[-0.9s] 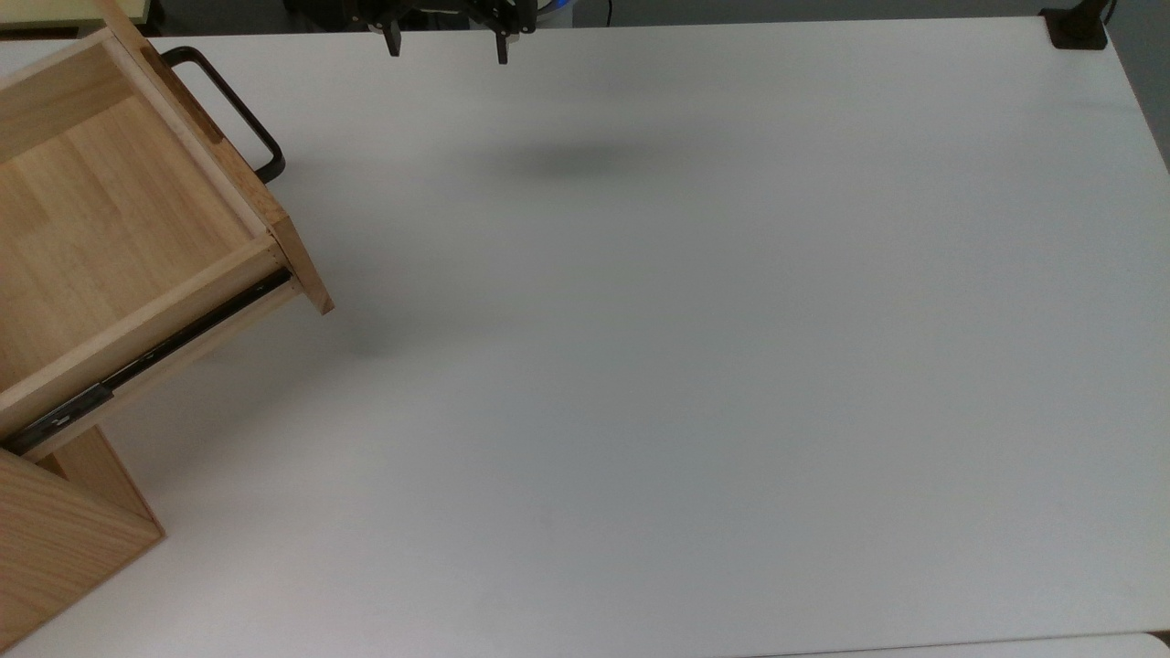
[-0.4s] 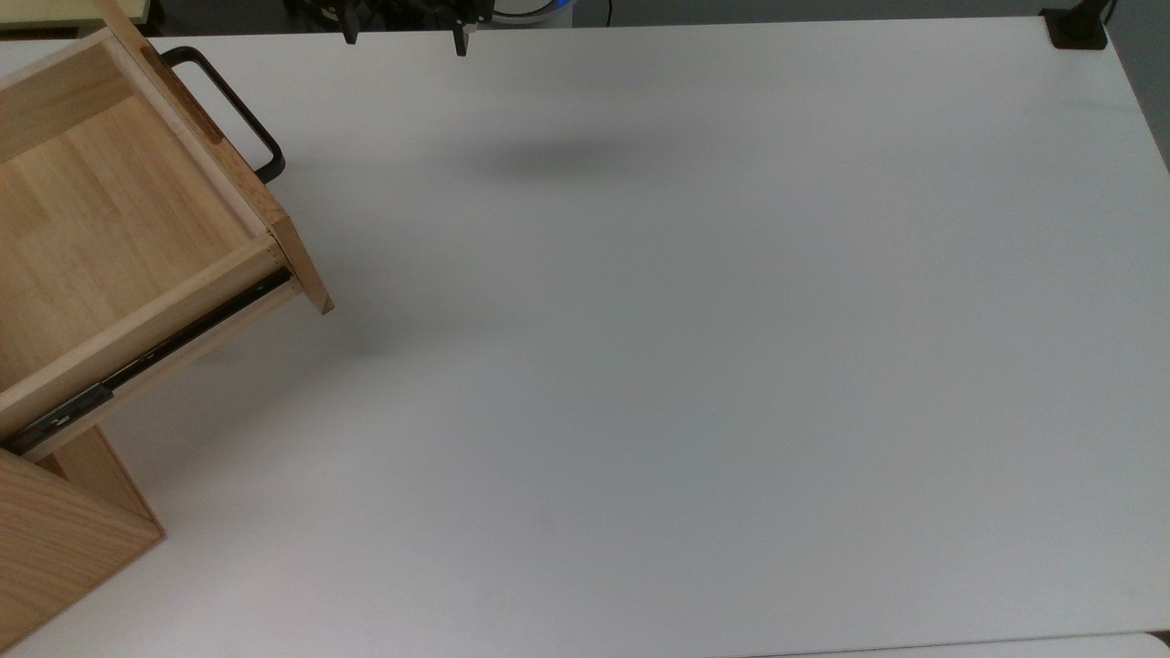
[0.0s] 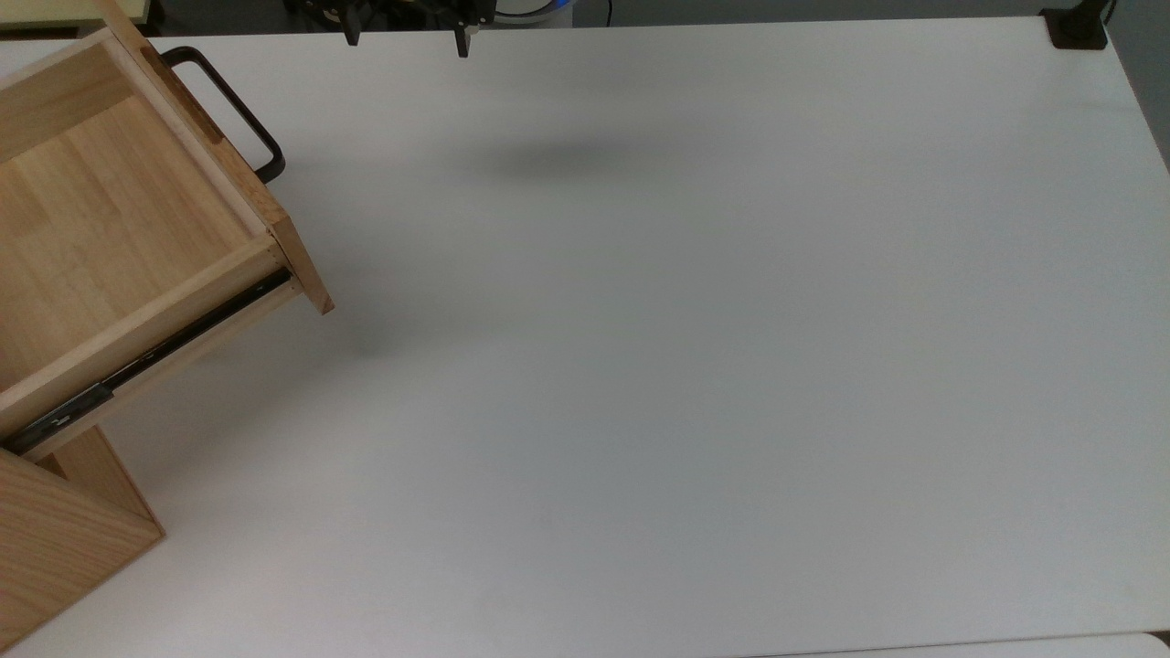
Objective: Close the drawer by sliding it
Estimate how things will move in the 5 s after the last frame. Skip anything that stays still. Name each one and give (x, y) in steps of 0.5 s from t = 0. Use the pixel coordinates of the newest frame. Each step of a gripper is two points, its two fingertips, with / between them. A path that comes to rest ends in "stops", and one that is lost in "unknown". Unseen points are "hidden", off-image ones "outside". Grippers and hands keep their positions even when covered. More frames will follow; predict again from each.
wooden drawer with black handle: (124, 241) (124, 241) (124, 241) (114, 248) (78, 279) (45, 331) (29, 386) (19, 418) stops
black robot gripper: (353, 44)/(463, 57) (396, 49)/(440, 58) (356, 94)/(378, 102) (290, 145)/(298, 152) (195, 206)/(202, 213) (105, 263)/(112, 270) (41, 307)/(48, 314) (3, 299)/(3, 308) (0, 284)/(5, 301) (203, 180)/(271, 197) (331, 115)/(439, 132)

